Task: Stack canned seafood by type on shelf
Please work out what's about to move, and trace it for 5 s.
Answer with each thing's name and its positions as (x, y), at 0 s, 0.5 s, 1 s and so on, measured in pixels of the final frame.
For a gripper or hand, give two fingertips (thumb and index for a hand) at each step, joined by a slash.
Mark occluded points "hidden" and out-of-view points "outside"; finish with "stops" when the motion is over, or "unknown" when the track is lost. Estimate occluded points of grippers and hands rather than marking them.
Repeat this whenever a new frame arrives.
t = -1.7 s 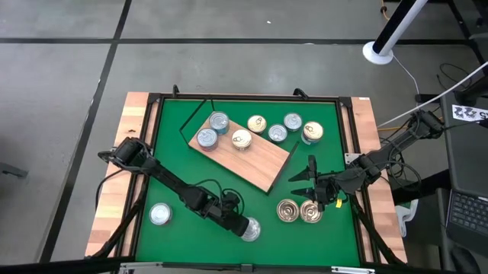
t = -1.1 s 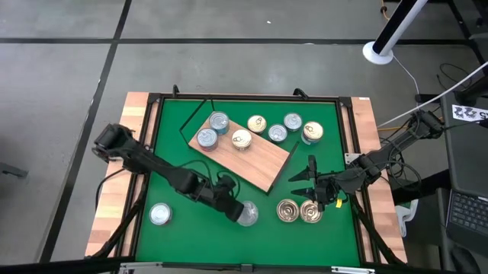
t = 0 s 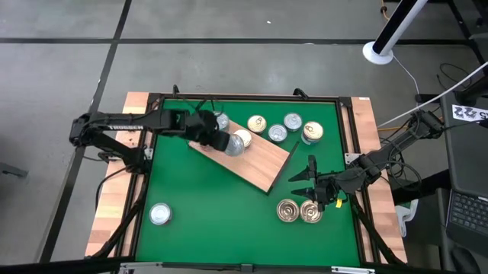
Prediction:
silver-lidded teal can: (233, 145) (227, 131) (222, 119) stops
robot's left gripper: (223, 141)/(223, 141) (216, 122)/(216, 122) (213, 117)/(213, 117) (211, 121)/(211, 121) (210, 119)/(210, 119) (209, 119)/(209, 119) (208, 120)/(208, 120) (207, 119)/(207, 119) (206, 118)/(207, 118) (207, 119)/(210, 118) (211, 118)/(213, 117)

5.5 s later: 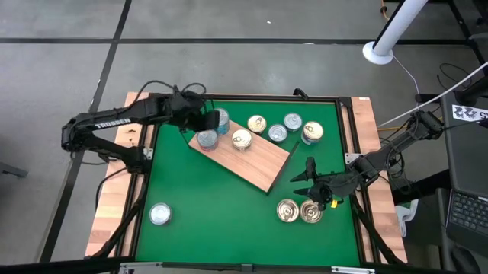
gold-lidded blue can: (310, 212) (310, 212) (310, 212) (310, 212) (310, 212) (310, 212) (310, 212) (310, 211) (310, 209) (309, 197) (309, 190)
robot's left gripper: (217, 129)/(218, 128) (230, 146)/(231, 147) (257, 177)/(258, 178) (271, 206)/(270, 208) stops
robot's right gripper: (294, 192)/(291, 181) (297, 199)/(293, 188) (298, 205)/(293, 194) (296, 206)/(293, 194) (309, 204)/(308, 194) (313, 204)/(313, 194) (314, 206)/(314, 196) (315, 203)/(315, 202) (312, 197)/(312, 197) (317, 190)/(317, 190) (316, 189)/(316, 189)

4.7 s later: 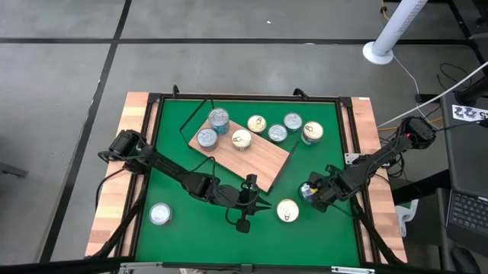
robot's right gripper: (316, 189)/(316, 189) (316, 190)/(316, 190) (317, 192)/(317, 191) (320, 202)/(322, 193) (330, 212)/(330, 196) (335, 206)/(334, 191) (320, 210)/(328, 198) (302, 205)/(313, 201) (302, 191)/(316, 194) (304, 186)/(318, 191) (302, 183)/(316, 189)

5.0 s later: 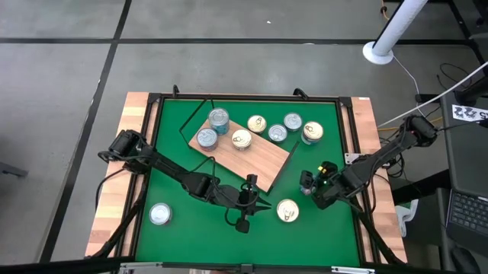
robot's left gripper: (271, 206)/(270, 208) (270, 206)/(270, 208) (270, 206)/(270, 208) (270, 206)/(270, 208) (270, 206)/(270, 208) (270, 206)/(270, 208) (270, 206)/(269, 208) (270, 206)/(269, 208) (271, 203)/(271, 205) (270, 198)/(269, 200) (267, 194)/(267, 196)
robot's right gripper: (302, 183)/(316, 189) (301, 181)/(315, 186) (304, 179)/(318, 183) (307, 177)/(321, 181) (307, 177)/(322, 181) (310, 179)/(325, 183) (313, 182)/(326, 185) (316, 184)/(324, 184) (316, 188)/(324, 186) (309, 193)/(317, 189) (303, 196)/(308, 190)

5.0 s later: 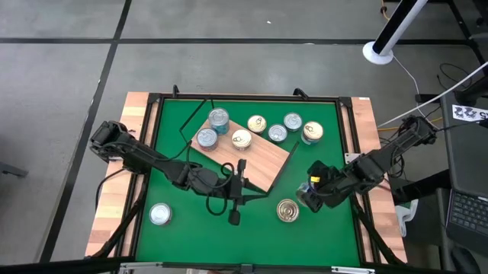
gold-lidded blue can: (307, 194) (299, 167) (283, 141) (259, 143) (240, 151) (232, 155) (231, 154) stops
robot's left gripper: (267, 194)/(267, 196) (266, 189)/(266, 191) (261, 170)/(261, 173) (245, 155)/(245, 157) (225, 155)/(226, 157) (223, 155)/(224, 157) stops
robot's right gripper: (303, 196)/(308, 190) (295, 175)/(298, 164) (281, 146)/(284, 135) (257, 150)/(256, 140) (238, 159)/(236, 150) (231, 162)/(229, 154) (231, 158)/(229, 150) (229, 160)/(226, 150) (229, 162)/(226, 150) (230, 161)/(227, 150) (231, 159)/(228, 146)

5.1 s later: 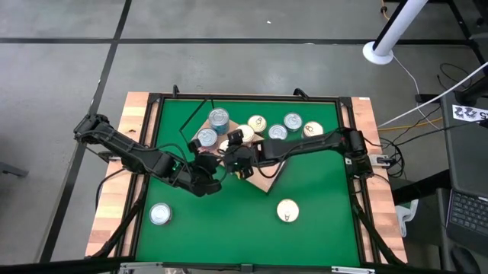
human hand: outside outside (303, 272)/(309, 260) outside (329, 271)/(345, 264) (327, 270)/(347, 256) (326, 268)/(348, 251) (323, 265)/(344, 246) (321, 264)/(342, 245) stops
robot's right gripper: (232, 157)/(228, 145) (246, 146)/(243, 132) (265, 104)/(267, 90) (278, 94)/(281, 85) (293, 99)/(297, 91) (294, 107)/(297, 99) (297, 118)/(298, 113) (293, 113)/(294, 108) (292, 115)/(293, 110) (292, 115)/(293, 113) (292, 115)/(292, 115)

